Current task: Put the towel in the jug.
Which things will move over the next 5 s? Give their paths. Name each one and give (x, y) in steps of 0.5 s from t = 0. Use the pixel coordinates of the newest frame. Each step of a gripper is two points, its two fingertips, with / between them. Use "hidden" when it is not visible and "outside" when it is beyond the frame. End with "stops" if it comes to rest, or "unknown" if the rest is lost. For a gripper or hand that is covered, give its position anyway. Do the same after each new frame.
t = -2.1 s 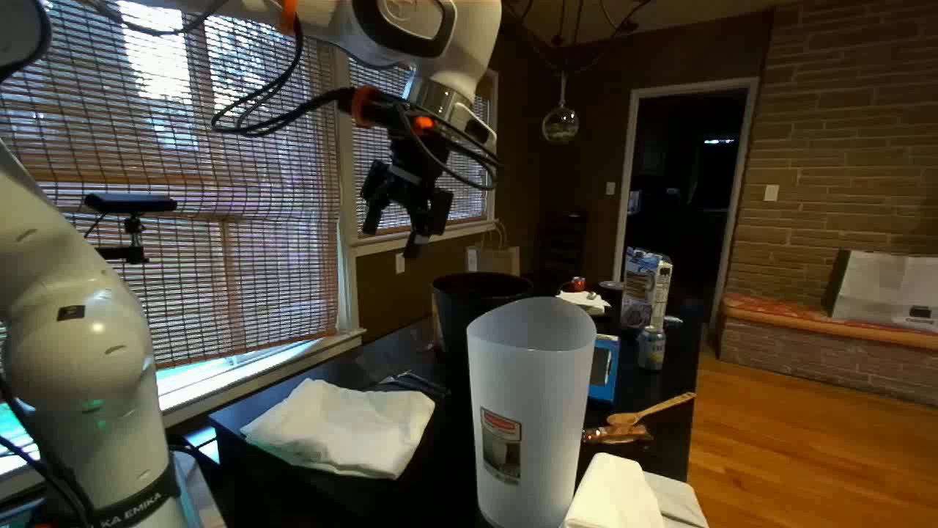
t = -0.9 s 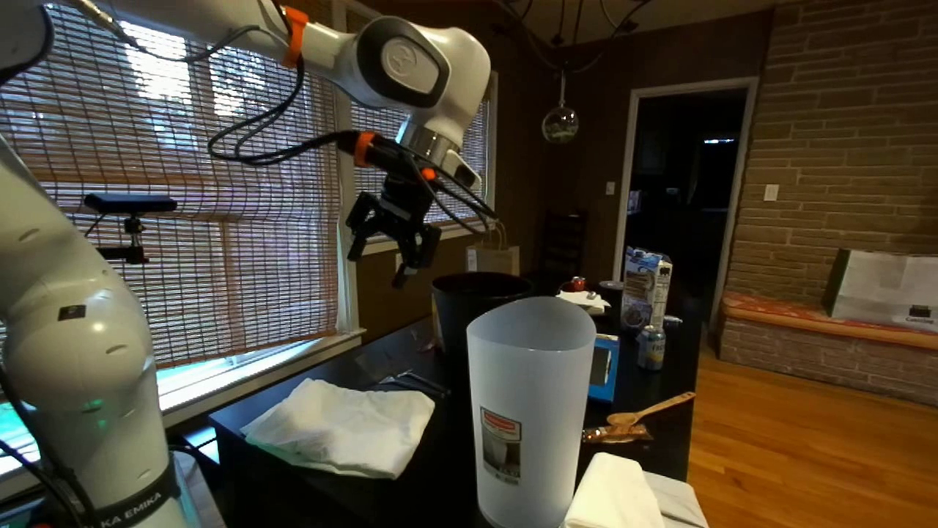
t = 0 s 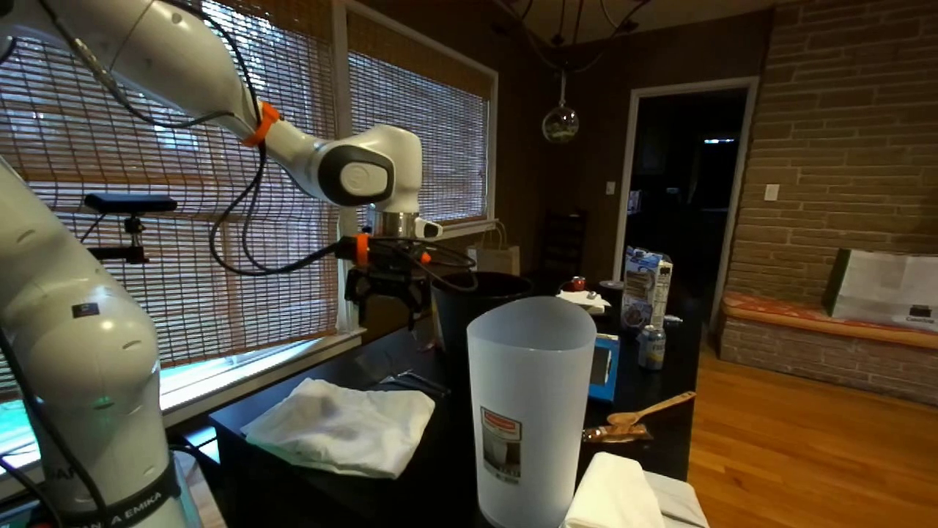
gripper: (411, 330)/(366, 324) (410, 328)/(365, 322) (384, 329)/(342, 324) (394, 361)/(353, 358) (398, 368)/(357, 365) (427, 375)/(387, 373) (439, 389)/(401, 388) (445, 408)/(408, 404) (426, 420)/(404, 416) (415, 413)/(413, 413) (408, 376)/(407, 375)

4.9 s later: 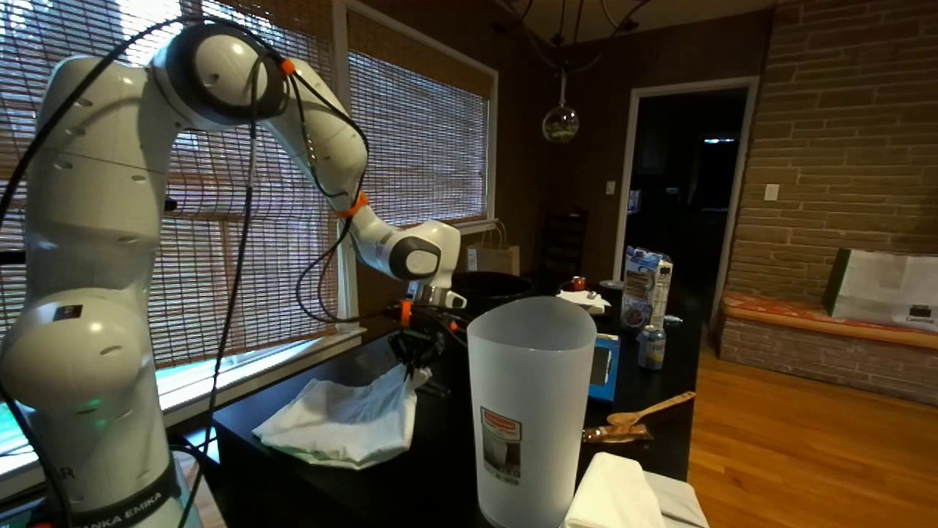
white towel: (349, 421) (361, 399) (395, 362) (406, 353) (412, 330) (414, 309) (446, 293) (476, 288) (497, 284) (514, 270) (514, 276)
gripper: (410, 382)/(409, 382) (398, 329)/(396, 329) (406, 284)/(405, 283) (409, 281)/(408, 280) (421, 244)/(420, 244) (421, 209)/(419, 209) (460, 195)/(459, 194) (490, 187)/(489, 187) (516, 185)/(515, 185) (528, 164)/(526, 164) (545, 162)/(543, 163)

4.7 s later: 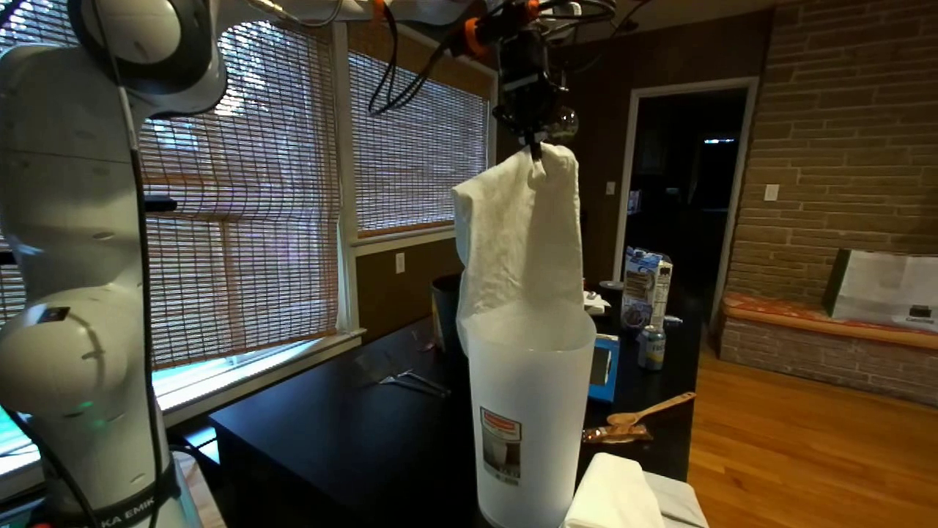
white towel: (520, 264) (509, 287) (498, 312) (493, 337) (493, 353) (495, 360) (496, 365) (498, 368) (505, 373) (508, 376) (512, 379)
gripper: (538, 158)/(536, 159) (539, 178)/(538, 178) (537, 218)/(536, 218) (542, 253)/(540, 253) (545, 290)/(543, 290) (548, 323)/(546, 322) (552, 347)/(550, 347) (551, 349)/(549, 349) (541, 378)/(540, 378) (536, 385)/(534, 385) (536, 397)/(534, 397)

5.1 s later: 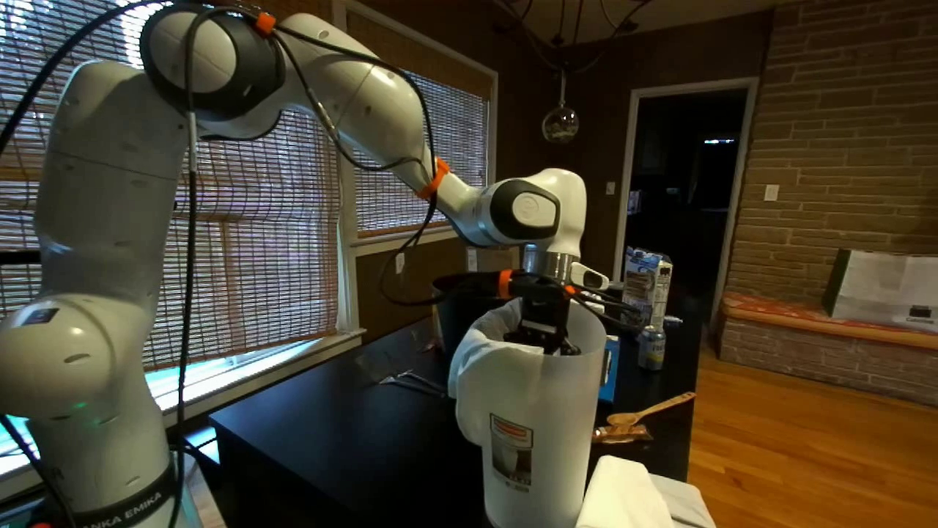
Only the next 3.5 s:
gripper: (536, 399)/(535, 398) (538, 405)/(537, 404) (537, 407)/(536, 407) (553, 405)/(529, 397) (573, 390)/(526, 378) (580, 373)/(531, 364) (589, 354)/(539, 347) (595, 324)/(545, 319)

